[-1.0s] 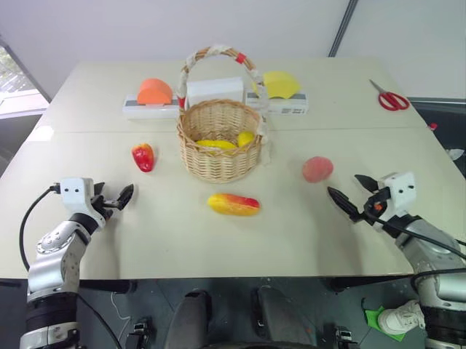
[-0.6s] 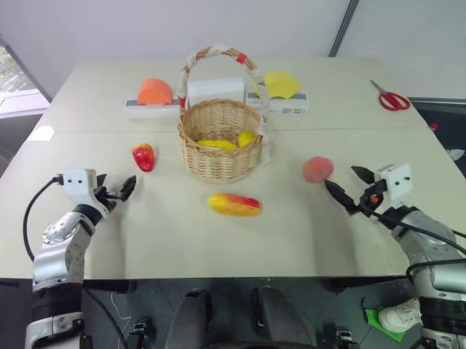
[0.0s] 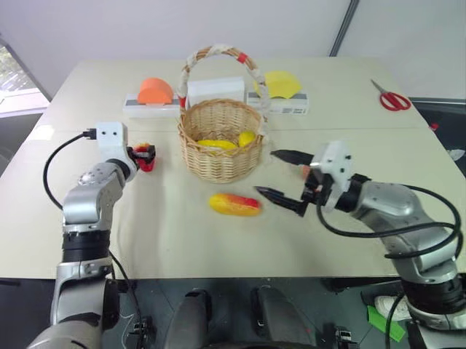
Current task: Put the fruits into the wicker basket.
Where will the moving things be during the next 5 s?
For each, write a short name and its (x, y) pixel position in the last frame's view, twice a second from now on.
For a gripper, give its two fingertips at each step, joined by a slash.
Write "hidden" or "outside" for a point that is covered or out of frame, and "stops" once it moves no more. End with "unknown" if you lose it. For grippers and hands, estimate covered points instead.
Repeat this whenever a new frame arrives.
small red-yellow fruit: (143, 157) (146, 155) (162, 94) (214, 129) (218, 133) (216, 133) (219, 129) (219, 124) (212, 124) (208, 124) (214, 124)
yellow-red mango: (234, 204) (234, 204) (238, 204) (232, 204) (234, 204) (226, 161) (221, 145) (222, 130) (213, 129) stops
pink peach: (317, 169) (317, 169) (324, 170) (315, 167) (317, 169) hidden hidden (320, 169) (314, 165) (286, 142) (244, 135)
yellow lemon: (246, 139) (246, 139) (252, 139) (240, 137) (243, 138) (241, 138) (245, 136) (249, 134) (242, 133) (239, 133) hidden
left gripper: (127, 147)/(154, 146) (134, 155)/(156, 157) (159, 90)/(182, 101) (208, 113)/(239, 121) (188, 160)/(203, 191) (174, 154)/(192, 184) (186, 152)/(204, 182) (201, 152)/(219, 181) (221, 154)/(237, 185) (202, 155)/(219, 182) (191, 155)/(211, 181)
right gripper: (253, 187)/(270, 153) (237, 198)/(252, 161) (241, 198)/(256, 162) (236, 209)/(249, 177) (226, 216)/(234, 193) (222, 174)/(236, 152) (240, 167)/(257, 139) (285, 177)/(304, 148) (298, 169)/(317, 156) (271, 151)/(294, 133) (217, 126)/(241, 100)

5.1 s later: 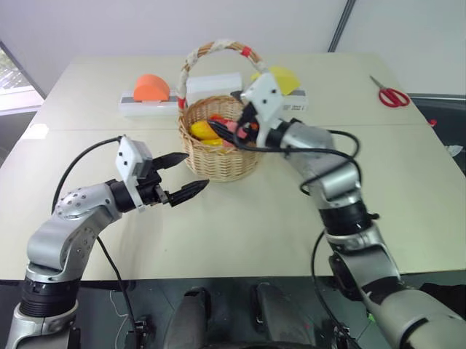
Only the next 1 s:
small red-yellow fruit: (216, 124) (212, 123) (233, 119)
yellow-red mango: (214, 130) (211, 129) (231, 125)
pink peach: (235, 134) (243, 134) (263, 133)
wicker basket: (224, 120) (221, 120) (243, 116)
yellow banana: (220, 144) (217, 144) (237, 140)
right gripper: (207, 121)/(231, 93) (240, 125)/(263, 109) (274, 112)/(288, 106)

